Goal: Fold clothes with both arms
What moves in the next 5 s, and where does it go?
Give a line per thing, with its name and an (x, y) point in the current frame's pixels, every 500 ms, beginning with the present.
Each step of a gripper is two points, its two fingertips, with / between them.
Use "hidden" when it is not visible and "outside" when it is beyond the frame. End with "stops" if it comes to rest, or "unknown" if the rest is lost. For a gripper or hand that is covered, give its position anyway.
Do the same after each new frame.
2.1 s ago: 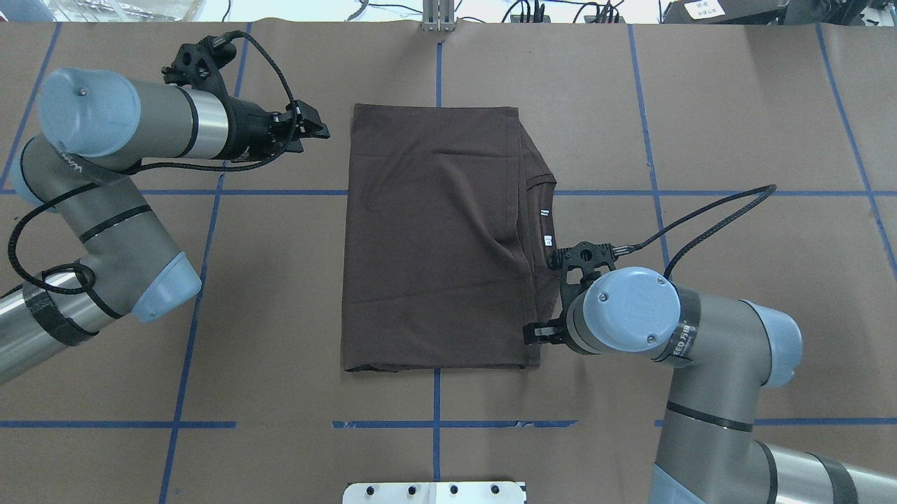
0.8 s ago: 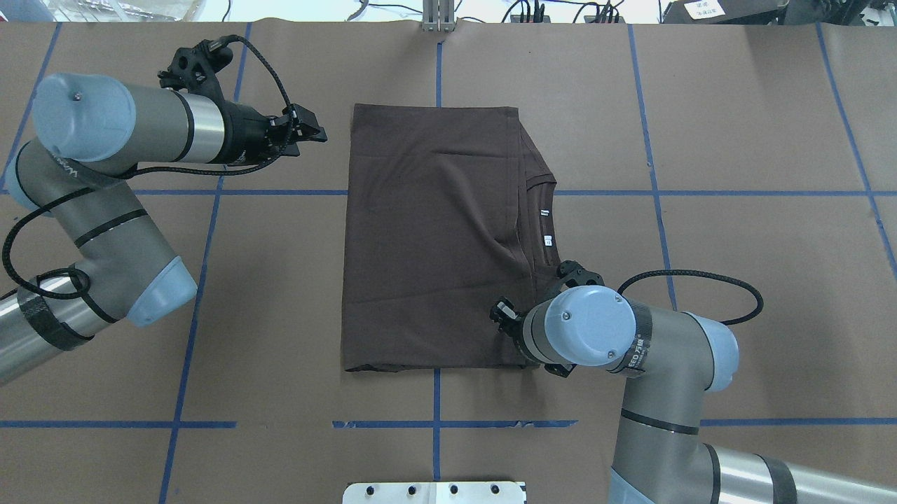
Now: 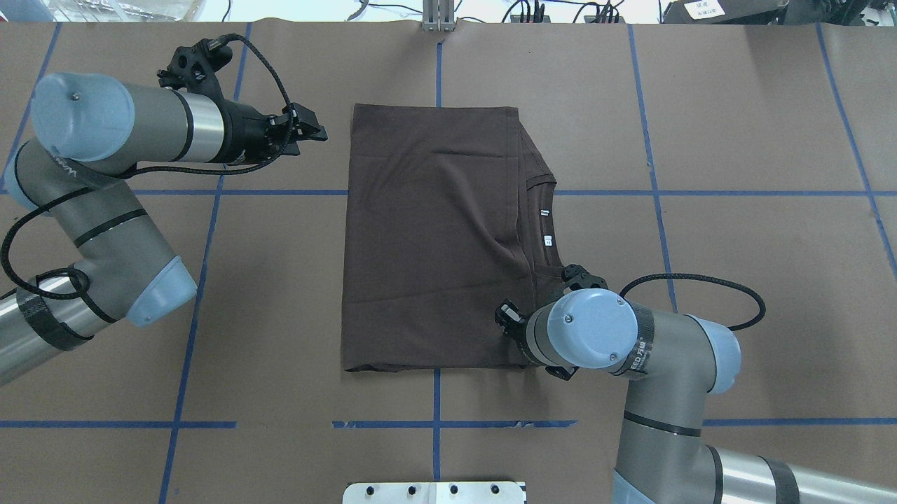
dark brown T-shirt: (443, 238) (443, 238) (443, 238) (443, 239) (450, 248) (454, 253) (454, 253) (454, 253) (454, 254) (453, 264) (458, 264)
robot's left gripper: (299, 147)/(324, 134) (299, 147)/(324, 133) (292, 150)/(317, 137) (286, 154)/(311, 140) (296, 212)/(319, 194) (328, 339)/(350, 322) (343, 382)/(364, 368) (352, 386)/(371, 374) (364, 380)/(368, 377) (347, 376)/(347, 376) (363, 387)/(364, 386)
robot's right gripper: (509, 332)/(533, 355) (509, 333)/(533, 356) (513, 337)/(531, 354) (517, 346)/(520, 348) (528, 351)/(530, 354) (533, 354)/(535, 356) (532, 354)/(535, 356) (532, 353)/(534, 355) (532, 353)/(534, 356) (532, 364)/(534, 366) (540, 388)/(543, 391)

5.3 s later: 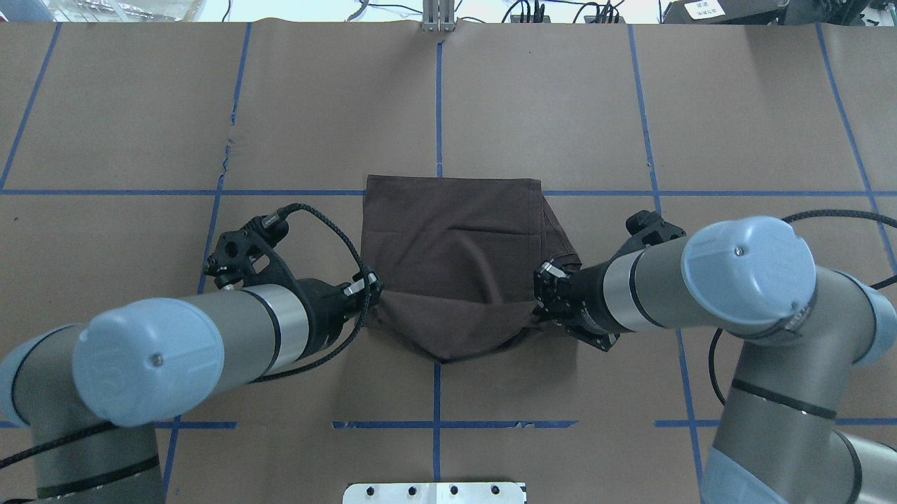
dark brown T-shirt: (461, 263) (461, 252) (460, 242) (460, 237) stops
robot's left gripper: (372, 298)/(373, 297) (362, 213)/(363, 212) (366, 172)/(366, 172) (345, 138)/(377, 125) (299, 154)/(348, 143) (354, 201)/(371, 197) (376, 219)/(376, 219) (382, 208)/(382, 208) (380, 134)/(380, 134) (384, 94)/(384, 94) (406, 170)/(407, 170)
robot's right gripper: (538, 314)/(541, 316) (530, 236)/(532, 239) (526, 202)/(528, 205) (526, 132)/(553, 162) (549, 119)/(585, 157) (549, 119)/(586, 157) (547, 121)/(584, 160) (547, 124)/(584, 163) (547, 130)/(584, 168) (544, 134)/(581, 172) (532, 135)/(570, 174)

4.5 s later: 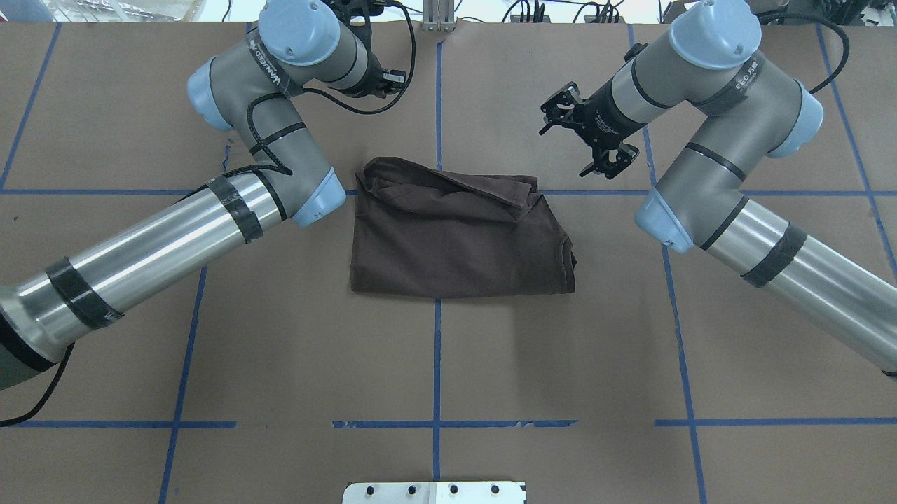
dark brown T-shirt: (458, 234) (458, 234) (458, 234) (458, 234) (458, 233) (458, 232) (458, 232) (458, 232) (458, 232) (462, 220) (465, 212)
robot's left gripper: (384, 96)/(385, 96) (408, 174)/(408, 175) (425, 209)/(425, 209) (430, 205)/(430, 205) (423, 129)/(423, 129) (416, 85)/(416, 85) (345, 94)/(345, 94) (290, 105)/(310, 106) (261, 108)/(309, 108) stops
robot's right gripper: (544, 134)/(581, 172) (532, 135)/(570, 174) (533, 136)/(570, 175) (537, 138)/(574, 177) (543, 144)/(580, 182) (516, 163)/(553, 201) (466, 205)/(497, 237) (458, 235)/(459, 237) (452, 235)/(452, 235) (455, 222)/(455, 222) (459, 205)/(459, 205)

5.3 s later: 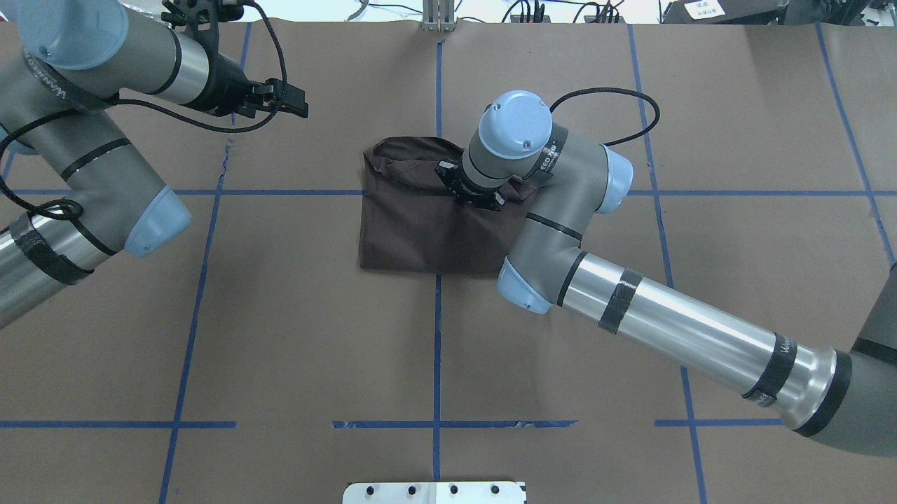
robot's left gripper: (257, 112)/(305, 112) (257, 112)/(305, 112) (257, 112)/(305, 111) (244, 119)/(293, 117) (133, 131)/(183, 139) outside/(4, 142) outside outside outside outside outside
robot's right gripper: (460, 200)/(460, 200) (467, 178)/(467, 178) (503, 118)/(503, 118) (521, 82)/(521, 82) (674, 91)/(674, 91) (846, 128)/(846, 128) outside outside outside outside outside

